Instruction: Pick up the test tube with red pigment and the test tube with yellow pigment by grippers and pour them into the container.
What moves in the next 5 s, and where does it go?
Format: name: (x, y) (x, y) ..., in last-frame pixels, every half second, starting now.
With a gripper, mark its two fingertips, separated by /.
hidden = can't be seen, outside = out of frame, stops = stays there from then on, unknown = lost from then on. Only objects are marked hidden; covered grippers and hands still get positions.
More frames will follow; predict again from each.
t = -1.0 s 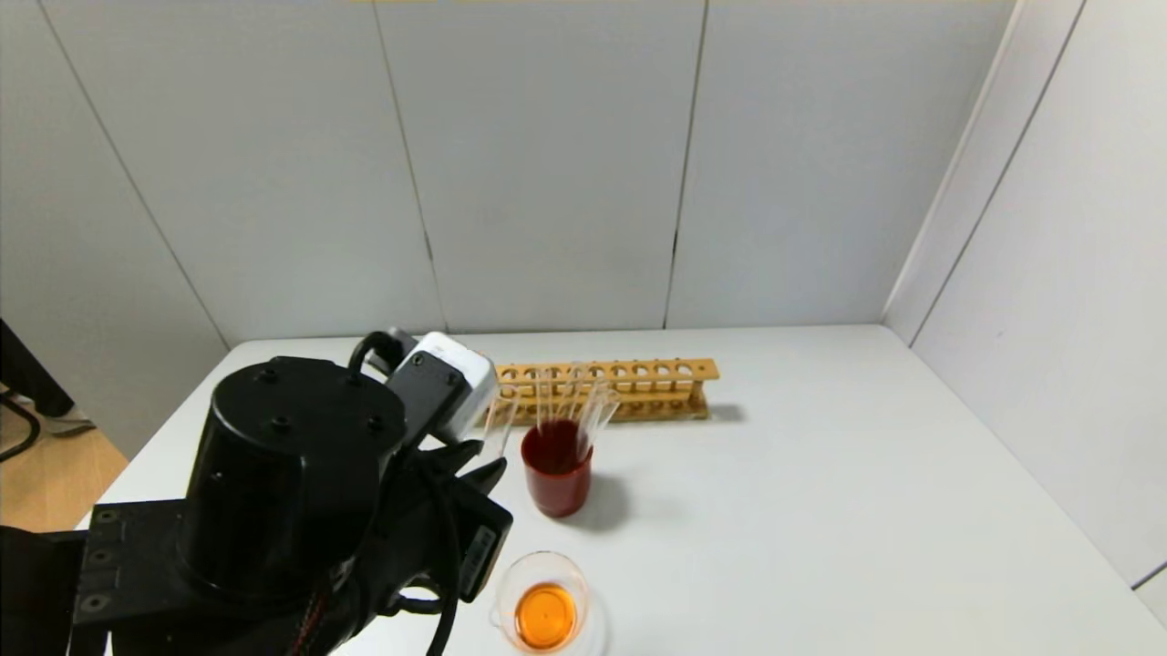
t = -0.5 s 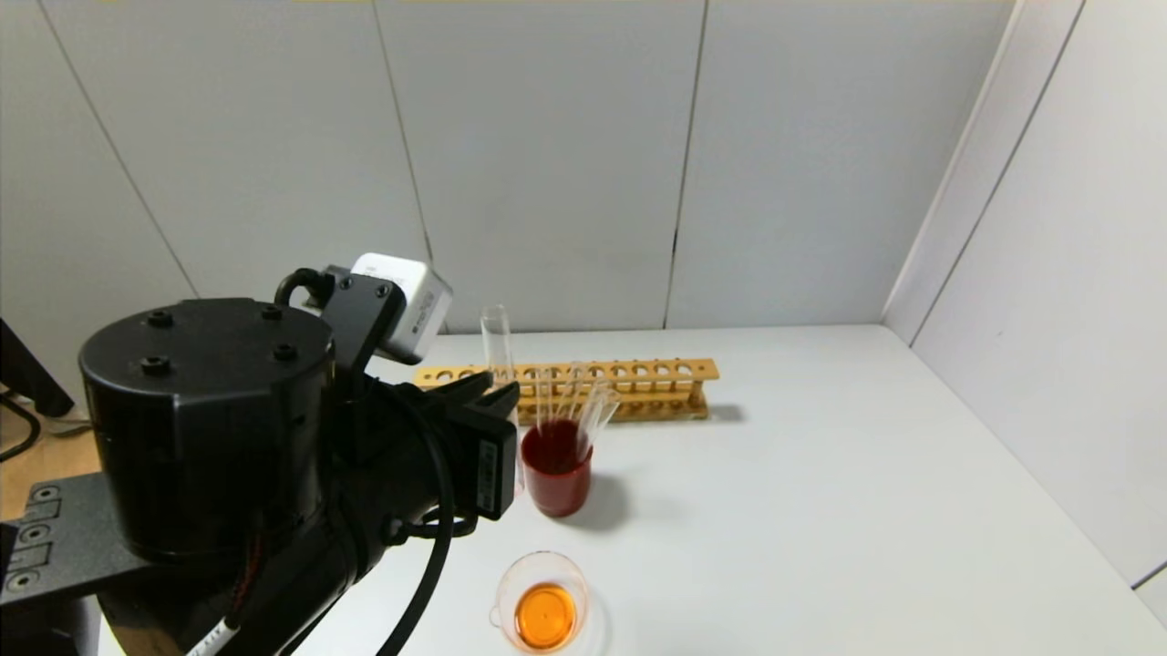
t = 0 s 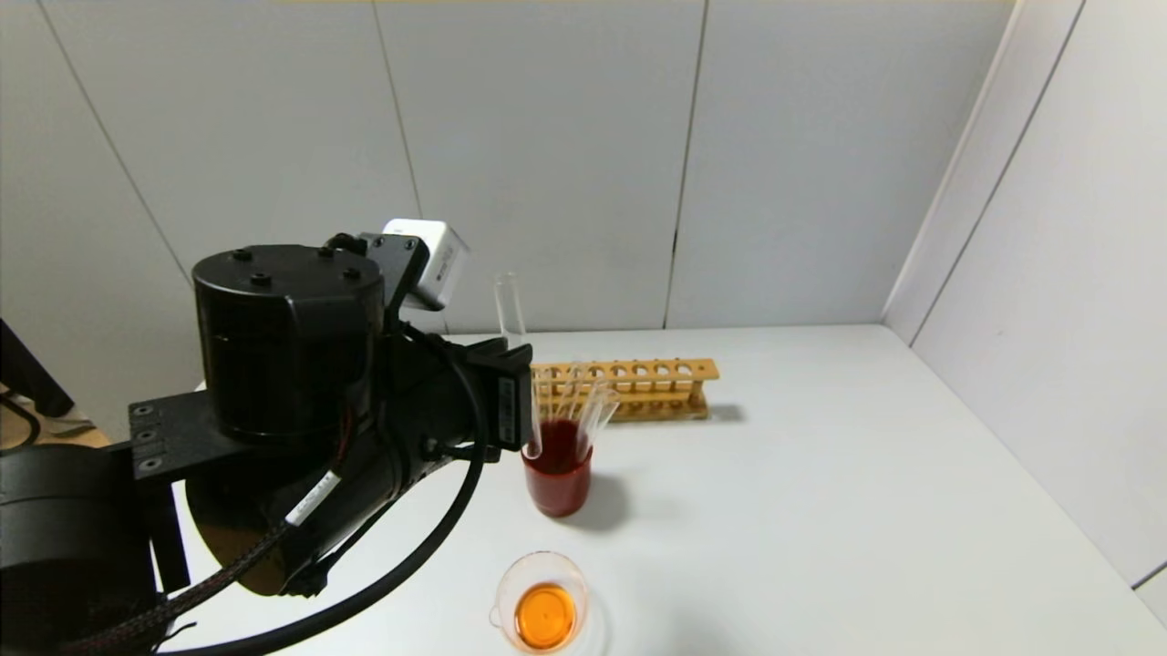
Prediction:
clear glass test tube: (520, 364) (522, 373) (525, 382) (528, 394) (531, 412) (545, 434) stops
robot's left gripper: (509, 350)/(524, 353) (505, 343)/(519, 344) (517, 359)/(530, 360) (520, 377)/(533, 378) (521, 391)/(536, 392) (498, 392)/(561, 398) (472, 360)/(557, 369) (313, 296)/(421, 307) outside/(154, 329) outside outside

